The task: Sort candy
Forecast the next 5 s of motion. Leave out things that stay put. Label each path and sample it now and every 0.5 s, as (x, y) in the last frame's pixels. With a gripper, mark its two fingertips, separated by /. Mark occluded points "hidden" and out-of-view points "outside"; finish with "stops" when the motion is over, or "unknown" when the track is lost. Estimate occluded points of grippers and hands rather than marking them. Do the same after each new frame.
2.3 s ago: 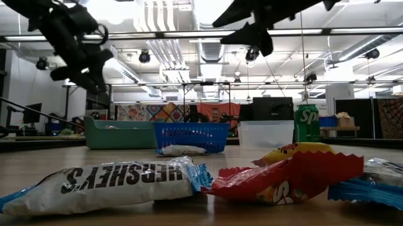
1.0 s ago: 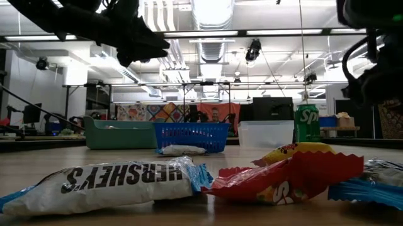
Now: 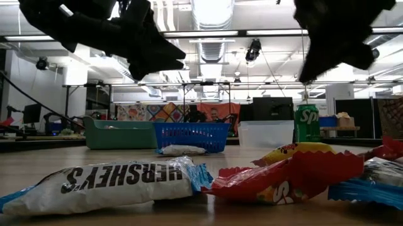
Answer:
red candy packet: (388, 151) (388, 151) (388, 151) (344, 125) (270, 91) (240, 102) (210, 114) (191, 121) stops
white Hershey's bar 1: (183, 150) (183, 150) (183, 150) (183, 150) (183, 150) (183, 150) (183, 150) (183, 150) (184, 151) (186, 152) (191, 154)
robot's left gripper: (181, 64)/(183, 57) (179, 61)/(179, 52) (181, 50)/(180, 40) (180, 51)/(180, 41) (171, 65)/(169, 55) (148, 86)/(143, 77) (157, 97)/(153, 91) (168, 133)/(168, 134) (167, 145)/(170, 148) (166, 157)/(167, 158) (172, 143)/(172, 143)
robot's right gripper: (302, 83)/(302, 83) (341, 88)/(341, 88) outside/(382, 140) (400, 161)/(393, 160) (227, 70)/(227, 71) (194, 108)/(196, 108) (197, 80)/(202, 83) (209, 43)/(211, 51) (215, 29)/(216, 40) (225, 18)/(224, 32) (199, 78)/(201, 83)

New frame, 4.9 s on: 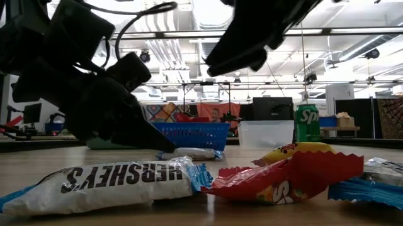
white Hershey's bar 1: (191, 154) (191, 155) (191, 155) (189, 153) (209, 136) (245, 108) (261, 107) (265, 131) (267, 143) stops
robot's left gripper: (172, 148)/(172, 148) (169, 100)/(169, 100) (147, 35)/(147, 35) (145, 38)/(145, 38) (145, 45)/(145, 45) (144, 40)/(144, 40) (154, 51)/(154, 51) (153, 54)/(153, 54) (154, 51)/(154, 51) (157, 41)/(157, 41) (160, 28)/(155, 19)
robot's right gripper: (207, 66)/(208, 73) (189, 111)/(192, 112) (183, 150)/(188, 148) (191, 168)/(194, 165) (191, 141)/(192, 141) (245, 73)/(246, 73) (258, 110)/(265, 109) (235, 72)/(241, 84) (372, 48)/(385, 68) (399, 52)/(376, 75) (298, 102)/(290, 112)

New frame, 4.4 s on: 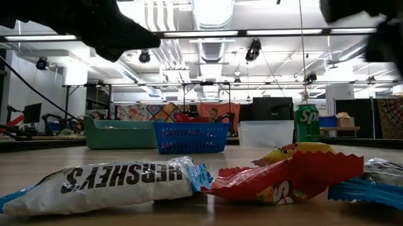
yellow Sour Patch packet: (298, 157) (300, 159) (301, 161) (293, 142) (254, 84) (202, 21) (199, 6) (197, 17) (167, 13) (146, 8) (141, 29)
robot's left gripper: (157, 43)/(157, 43) (158, 33)/(156, 26) (161, 24)/(152, 7) (161, 25)/(152, 8) outside (174, 3)/outside (205, 27)/(195, 18) (199, 26)/(198, 26) (162, 17)/(162, 17) (148, 26)/(148, 26) (146, 22)/(146, 22)
robot's right gripper: outside (309, 99)/(299, 109) (315, 154)/(309, 150) (301, 172)/(300, 171) (251, 77)/(251, 77) (205, 12)/(205, 12) outside (202, 10)/(202, 10) outside/(200, 9) outside/(173, 9) outside/(156, 4)

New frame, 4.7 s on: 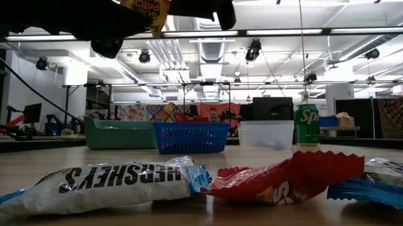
yellow Sour Patch packet: (145, 9) (138, 43) (131, 77) (126, 104) hidden hidden hidden hidden hidden hidden hidden
robot's left gripper: (148, 24)/(148, 24) (145, 16)/(145, 16) (136, 48)/(136, 48) (115, 117)/(115, 117) (120, 122)/(122, 121) (129, 101)/(132, 97) (144, 63)/(144, 58) (145, 61)/(146, 56) (146, 67)/(147, 63) (149, 68)/(151, 64) (154, 61)/(155, 56)
robot's right gripper: outside/(163, 11) (158, 4)/(159, 5) (170, 9)/(176, 16) (194, 64)/(200, 67) (209, 57)/(216, 62) (252, 58)/(259, 71) outside outside outside outside (370, 77)/(371, 79)

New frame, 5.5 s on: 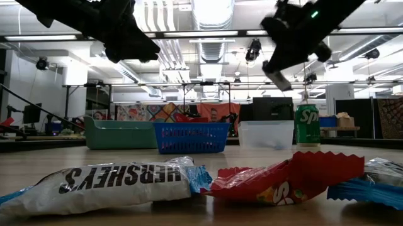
white Hershey's bar 2: (278, 77) (268, 98) (254, 115) (256, 126) (259, 137) stops
white Hershey's bar 3: (105, 187) (105, 187) (105, 187) (105, 187) (105, 187) (105, 187) (105, 187) (112, 181) (138, 126) (169, 42) (179, 17)
red Skittles packet: (283, 178) (283, 178) (283, 178) (283, 178) (283, 178) (283, 178) (283, 178) (280, 179) (274, 178) stops
robot's left gripper: (156, 57)/(158, 51) (156, 58)/(158, 52) (158, 69)/(160, 64) (156, 72)/(156, 64) (119, 71)/(108, 51) (100, 116)/(72, 102) (99, 164)/(63, 165) (89, 194)/(63, 204) (100, 157)/(99, 157) (158, 48)/(158, 48) (165, 30)/(166, 30)
robot's right gripper: (268, 70)/(269, 70) (261, 91)/(262, 91) (251, 103)/(256, 103) (235, 86)/(240, 90) (240, 58)/(242, 66) (252, 46)/(253, 56) (265, 32)/(264, 45) (273, 24)/(272, 38) (264, 40)/(264, 52) (197, 24)/(198, 38) (187, 12)/(187, 21)

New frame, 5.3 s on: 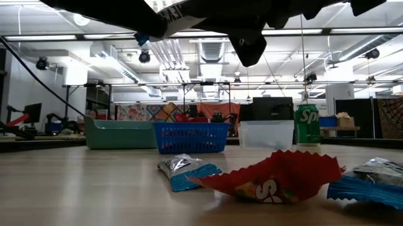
white Hershey's bar 3: (176, 17) (229, 83) (257, 104) (258, 117) (259, 129) (259, 142) stops
red Skittles packet: (272, 178) (272, 178) (272, 178) (272, 178) (272, 178) (272, 178) (270, 178) (262, 173) (237, 91) (194, 60) (177, 103)
silver and blue Hershey's bar 2: (372, 183) (372, 183) (372, 183) (372, 183) (372, 183) (372, 183) (385, 181) (390, 180) stops
robot's left gripper: (162, 30)/(164, 30) (132, 10)/(133, 9) outside/(118, 1) (73, 20)/(72, 19) (72, 18)/(71, 17) (76, 20)/(69, 16) (79, 23)/(65, 13) (79, 23)/(65, 12) (80, 24)/(66, 12) (87, 24)/(76, 13) (87, 24)/(76, 13)
robot's right gripper: (185, 16)/(185, 19) (233, 70)/(234, 70) (257, 94)/(259, 94) (252, 103)/(259, 104) (280, 50)/(280, 69) (292, 45)/(281, 71) (299, 153)/(279, 156) (289, 209)/(279, 197) (263, 106)/(263, 106) (197, 47)/(198, 47) (176, 103)/(177, 103)

